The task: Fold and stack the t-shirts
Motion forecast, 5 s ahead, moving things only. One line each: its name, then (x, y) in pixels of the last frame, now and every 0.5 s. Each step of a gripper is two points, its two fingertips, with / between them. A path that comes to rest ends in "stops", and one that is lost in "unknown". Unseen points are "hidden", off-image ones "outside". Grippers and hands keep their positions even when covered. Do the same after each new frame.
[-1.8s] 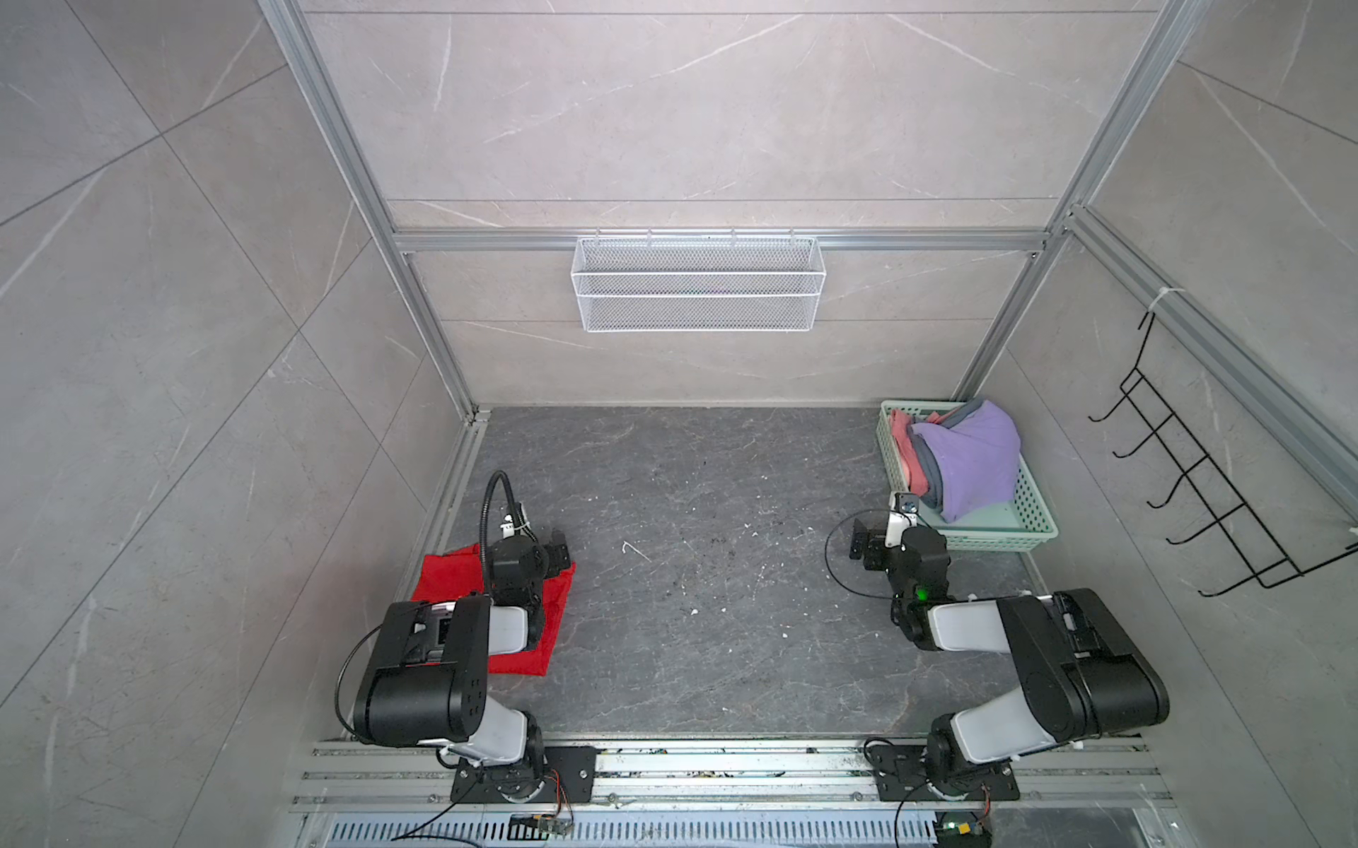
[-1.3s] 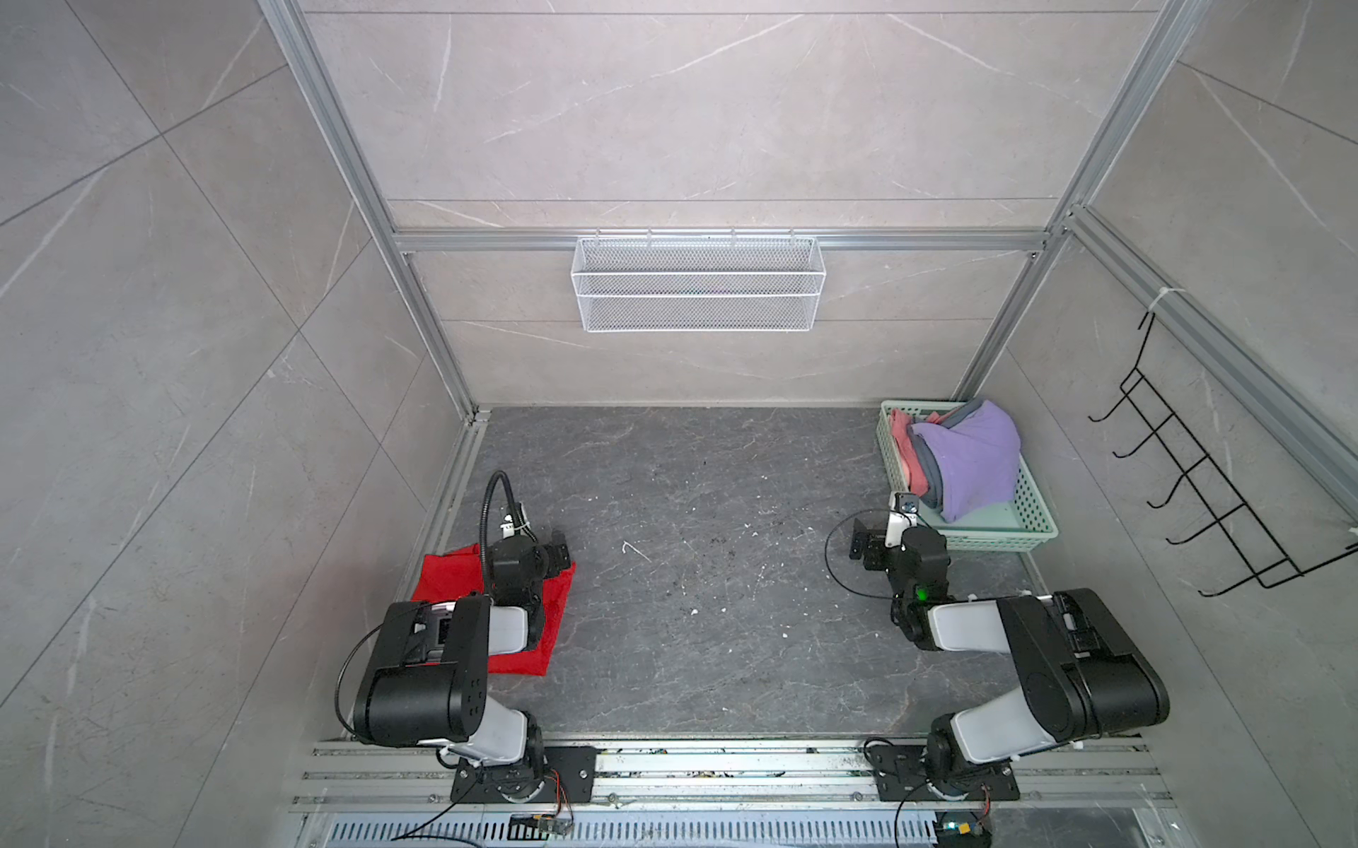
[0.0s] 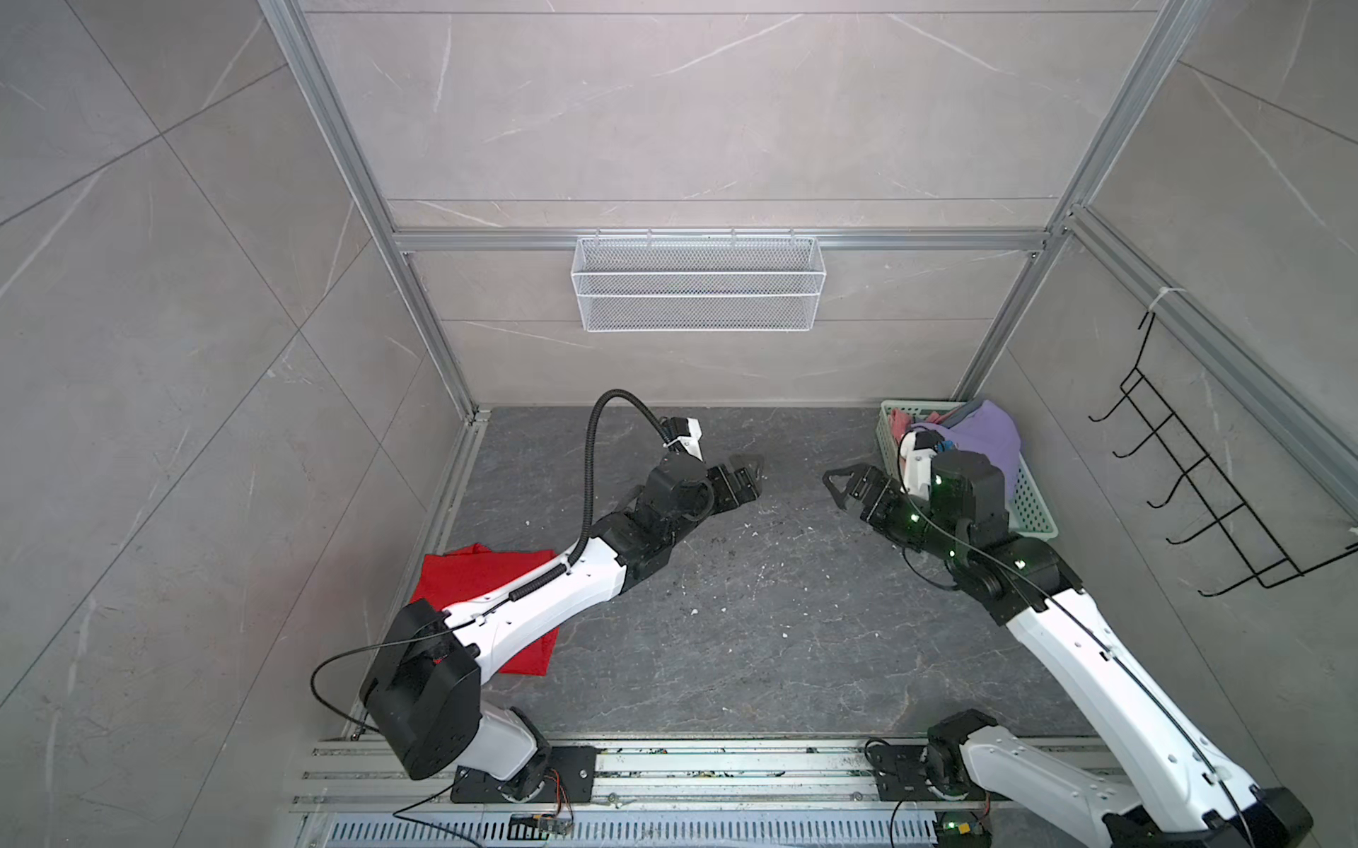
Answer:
purple t-shirt: (970, 460) (970, 460) (970, 460) (970, 460) (970, 463) (970, 463) (964, 455) (903, 471) (787, 522) (741, 543) (743, 543)
robot's left gripper: (716, 474)/(760, 459) (735, 462)/(779, 445) (757, 435)/(806, 424) (811, 452)/(856, 449) (805, 466)/(850, 462) (807, 461)/(852, 457) (805, 463)/(849, 459) (778, 443)/(822, 438) (657, 406)/(709, 400) (689, 477)/(731, 472) (774, 521)/(801, 524)
robot's right gripper: (825, 476)/(862, 501) (868, 423)/(914, 449) (937, 408)/(976, 432) (930, 415)/(960, 434) (924, 432)/(943, 444) (936, 431)/(937, 432) (953, 416)/(954, 417) (936, 347)/(937, 348) (818, 351)/(828, 362) (807, 440)/(829, 457) (837, 503)/(861, 520)

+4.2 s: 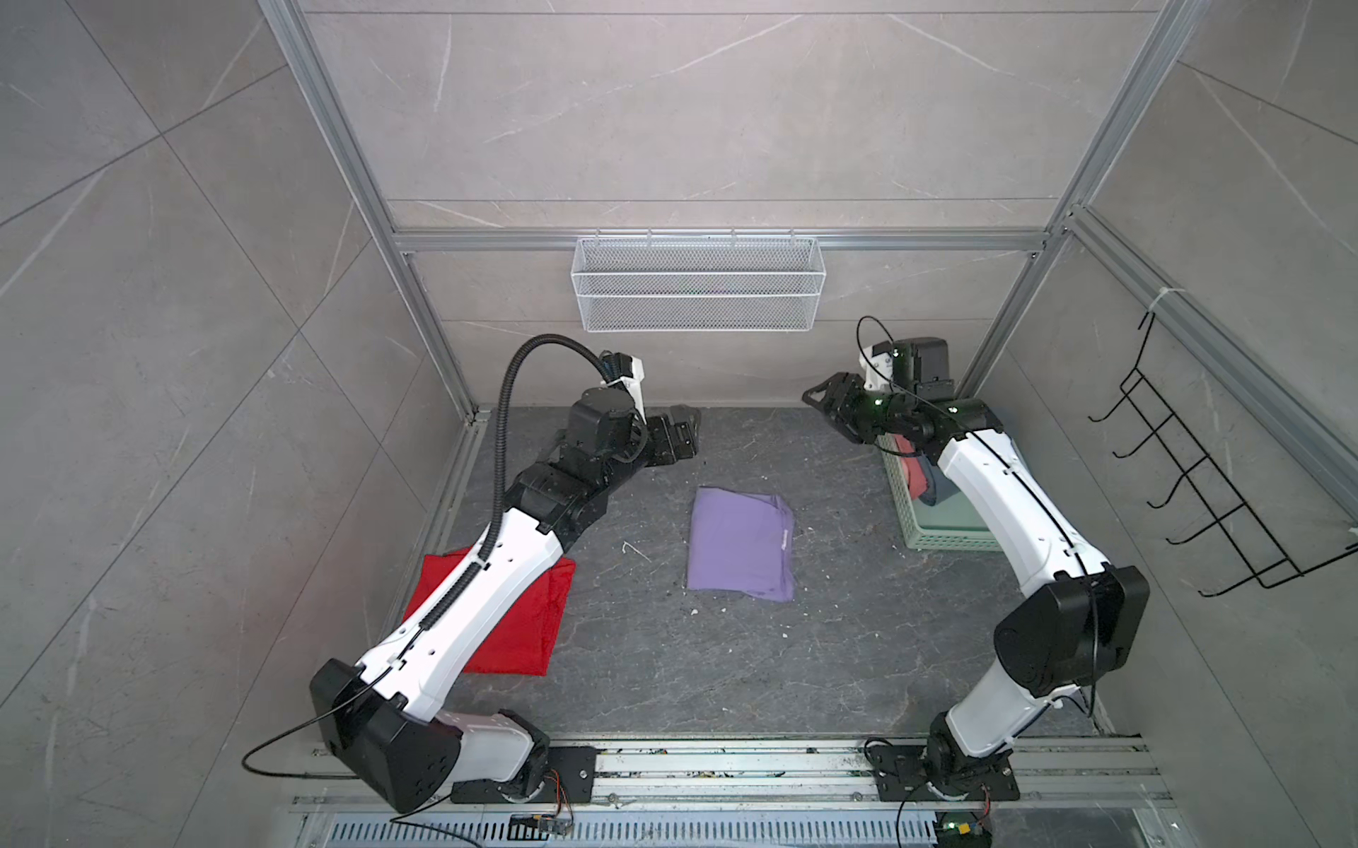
purple t-shirt: (741, 543) (742, 543) (744, 543) (745, 544) (746, 548) (714, 555) (692, 560) (692, 560) (692, 560) (692, 561) (719, 561)
robot's left gripper: (647, 422)/(698, 414) (745, 491)/(780, 491) (772, 533)/(792, 535) (782, 537)/(784, 537) (778, 534)/(779, 534) (587, 529)/(611, 520) (567, 563)/(605, 545) (608, 561)/(647, 550) (632, 575)/(671, 567) (669, 557)/(695, 553) (671, 559)/(672, 558)
robot's right gripper: (804, 395)/(822, 414) (815, 470)/(837, 487) (853, 509)/(876, 528) (861, 512)/(885, 530) (862, 513)/(885, 530) (856, 507)/(878, 525) (785, 538)/(806, 550) (759, 584)/(777, 593) (764, 586)/(766, 587) (768, 572)/(769, 572) (786, 517)/(787, 518)

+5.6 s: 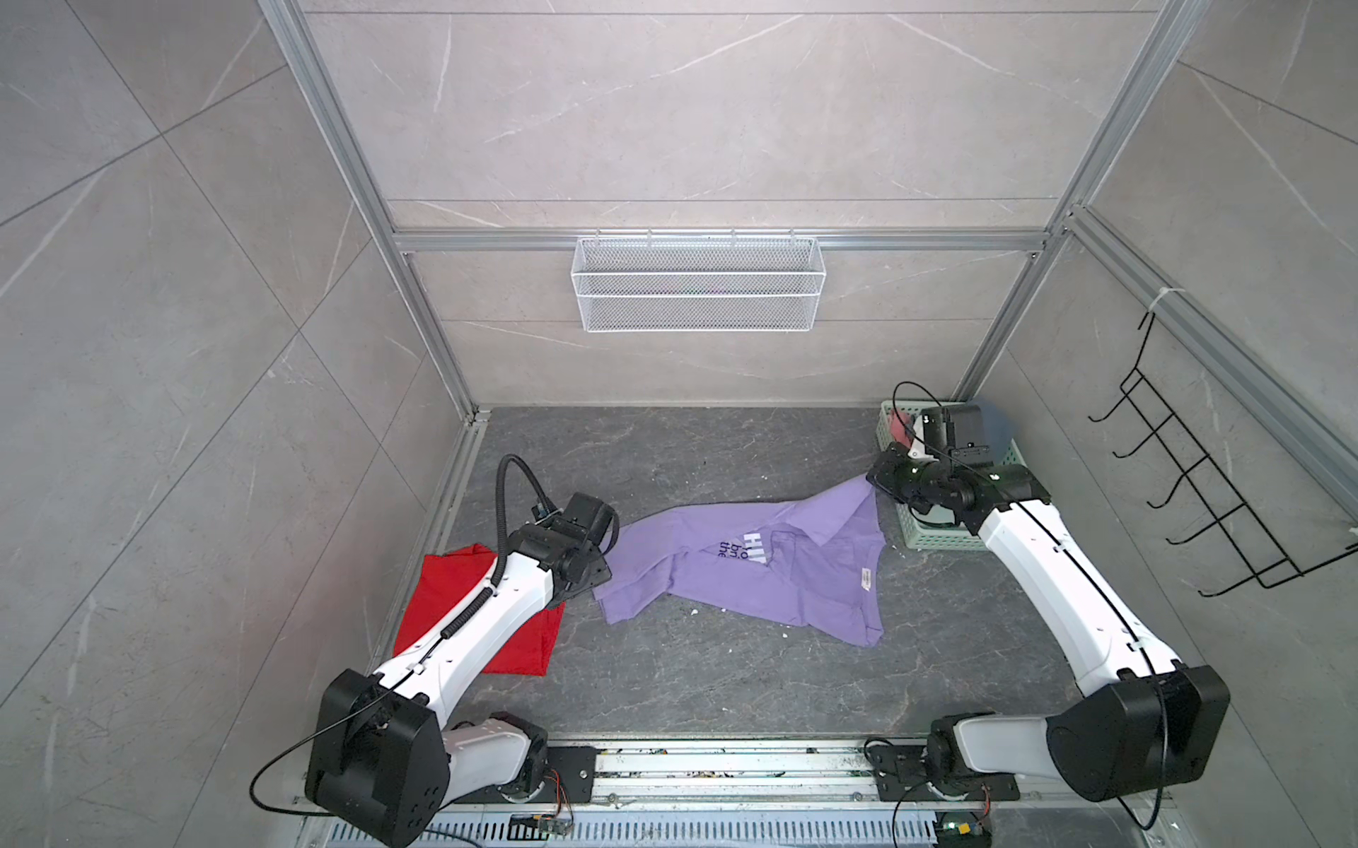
purple t-shirt: (760, 560) (760, 560) (760, 560) (760, 559) (760, 556) (760, 536) (763, 481) (795, 513) (765, 557) (739, 520) (738, 508)
robot's left gripper: (558, 586)/(591, 570) (582, 593)/(607, 579) (593, 604)/(608, 593) (599, 594)/(604, 590) (595, 562)/(596, 562) (566, 491)/(567, 491) (486, 422)/(488, 421) (471, 405)/(472, 404) (592, 436)/(592, 436) (615, 450)/(615, 449) (603, 429)/(604, 427)
robot's right gripper: (872, 473)/(873, 473) (869, 476)/(870, 477) (865, 477)/(866, 477) (866, 477)/(867, 478) (869, 465)/(870, 466) (888, 398)/(889, 399) (1062, 291)/(1064, 291) (1149, 258)/(1151, 257) (870, 335)/(872, 335) (828, 391)/(829, 392) (825, 360)/(831, 364)

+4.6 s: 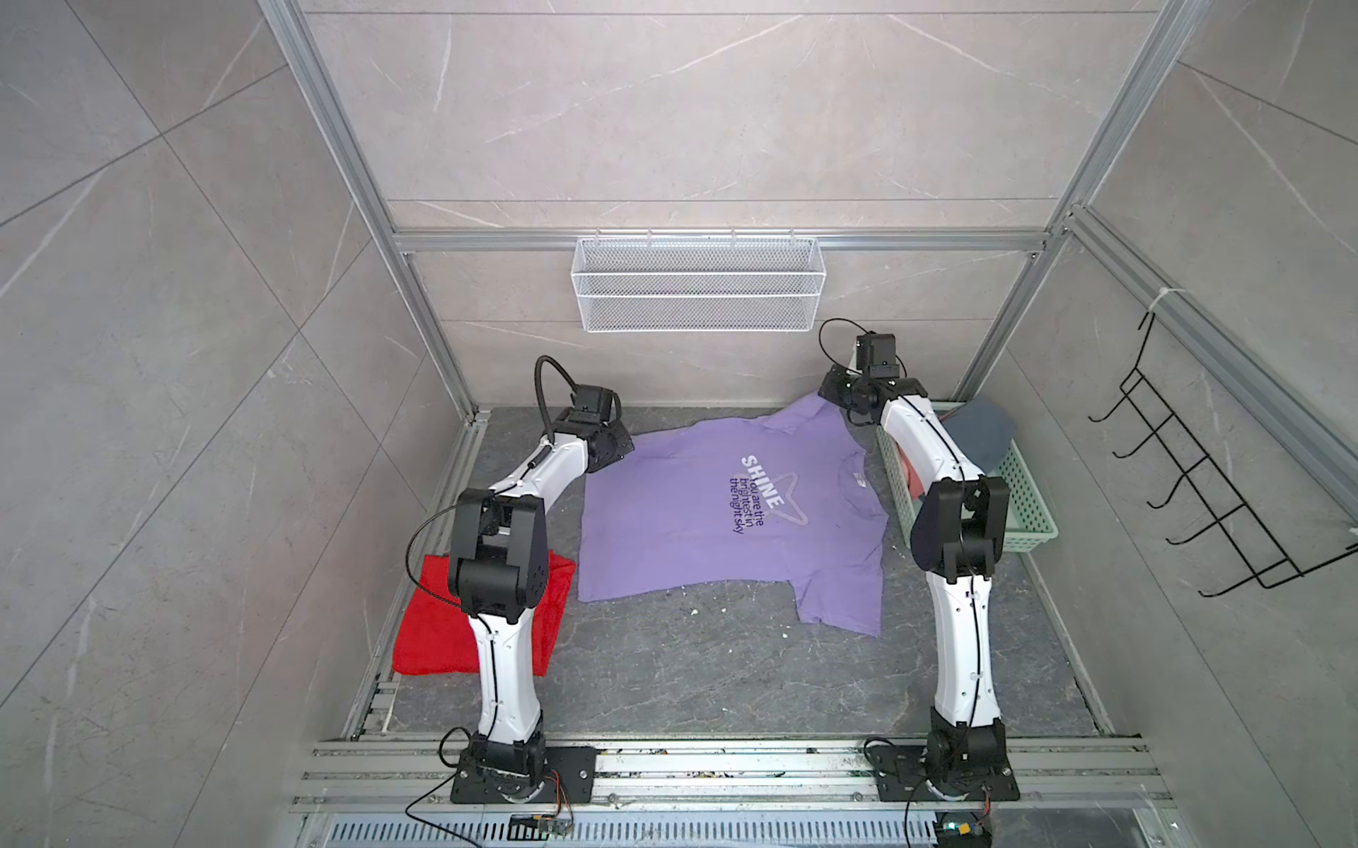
purple t-shirt: (738, 507) (738, 508) (738, 509) (738, 512) (737, 518) (736, 533) stops
robot's left gripper: (615, 447)/(615, 447) (591, 423)/(603, 413) (588, 449)/(603, 431) (630, 518)/(650, 501) (620, 554)/(639, 535) (604, 602)/(624, 580) (599, 503)/(619, 486) (584, 485)/(599, 471) (576, 488)/(589, 475) (584, 472)/(587, 467) (592, 451)/(593, 450)
robot's right gripper: (828, 386)/(829, 386) (821, 352)/(839, 365) (827, 394)/(851, 413) (825, 488)/(849, 507) (830, 525)/(855, 543) (851, 573)/(880, 593) (843, 461)/(867, 482) (829, 441)/(848, 463) (806, 437)/(825, 458) (806, 431)/(824, 451) (818, 431)/(834, 450)

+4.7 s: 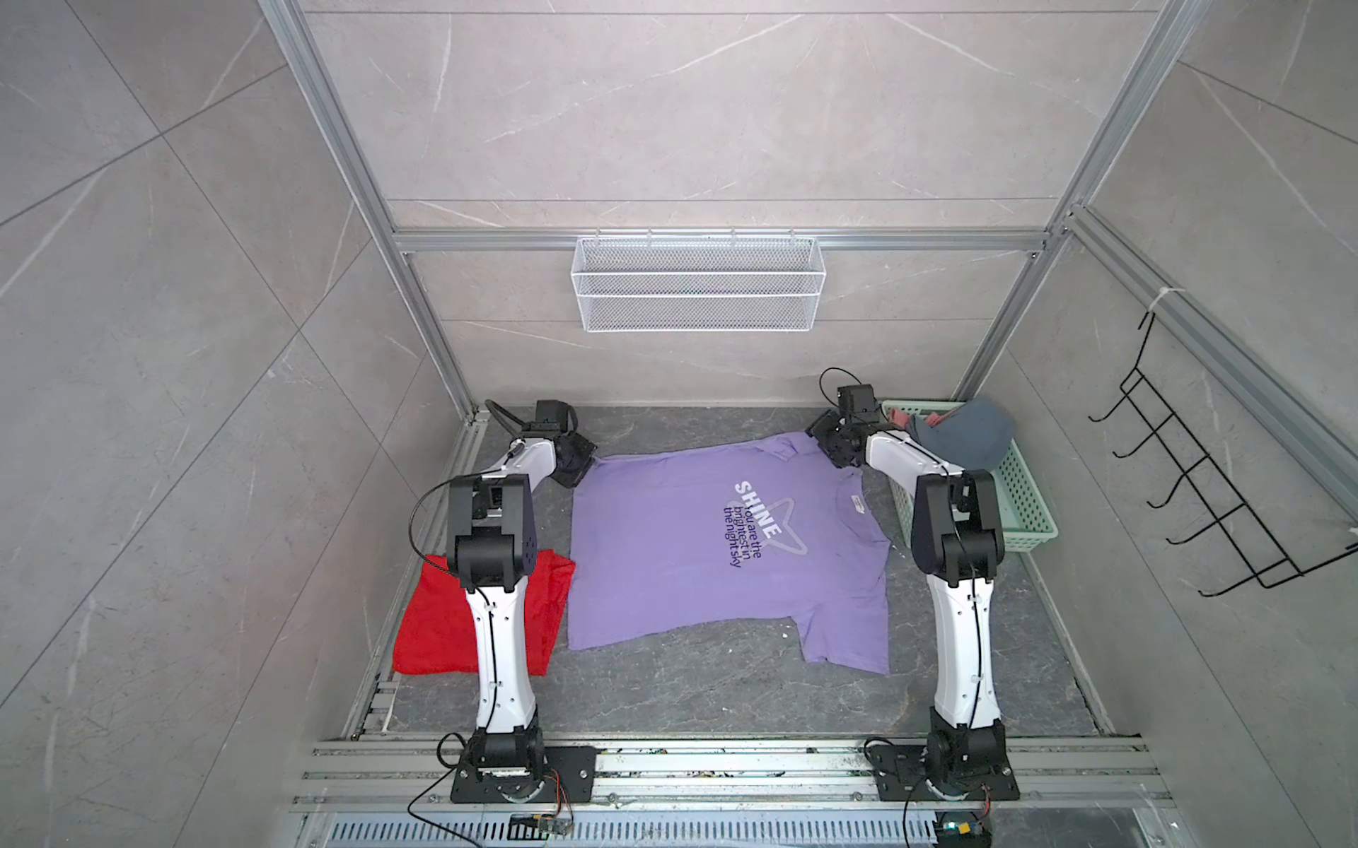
robot's right gripper: (811, 428)/(829, 449) (818, 431)/(830, 446) (816, 414)/(817, 415) (794, 377)/(800, 393) (793, 428)/(803, 446) (778, 436)/(788, 450) (774, 444)/(783, 456) (776, 450)/(785, 462) (783, 450)/(783, 451) (768, 399)/(768, 400) (747, 383)/(764, 399)

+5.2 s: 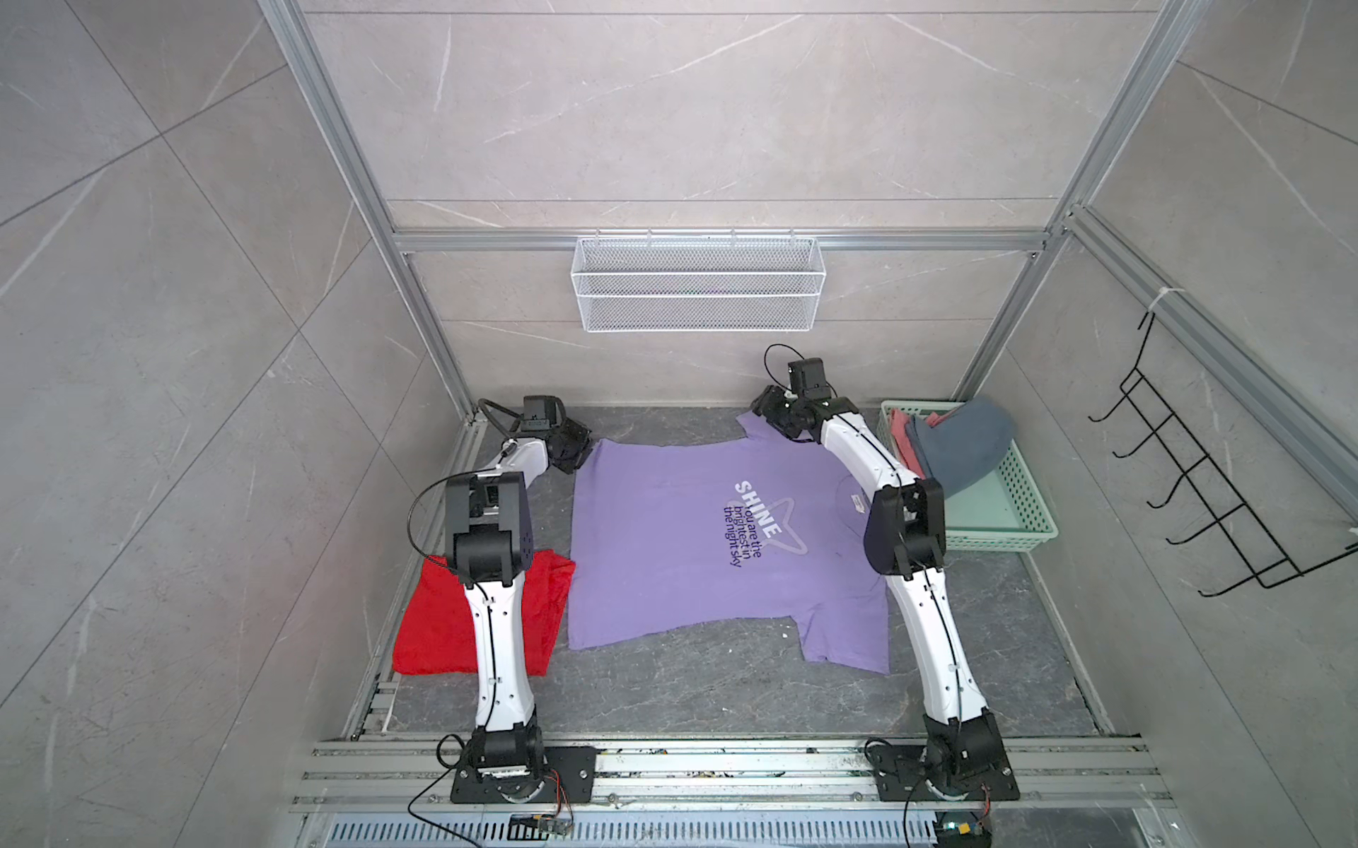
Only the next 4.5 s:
purple t-shirt: (734, 534) (734, 534) (734, 536) (738, 558) (741, 570) stops
robot's left gripper: (592, 446)/(595, 439) (600, 460)/(611, 444) (618, 504)/(630, 488) (622, 520)/(635, 504) (611, 485)/(626, 471) (593, 456)/(610, 447) (592, 468)/(608, 459) (597, 459)/(605, 455) stops
robot's right gripper: (752, 403)/(772, 418) (793, 467)/(814, 486) (809, 492)/(830, 513) (829, 528)/(851, 551) (828, 466)/(851, 486) (815, 413)/(839, 432) (809, 397)/(837, 417) (806, 394)/(835, 411) (809, 418)/(838, 432) (807, 424)/(829, 434)

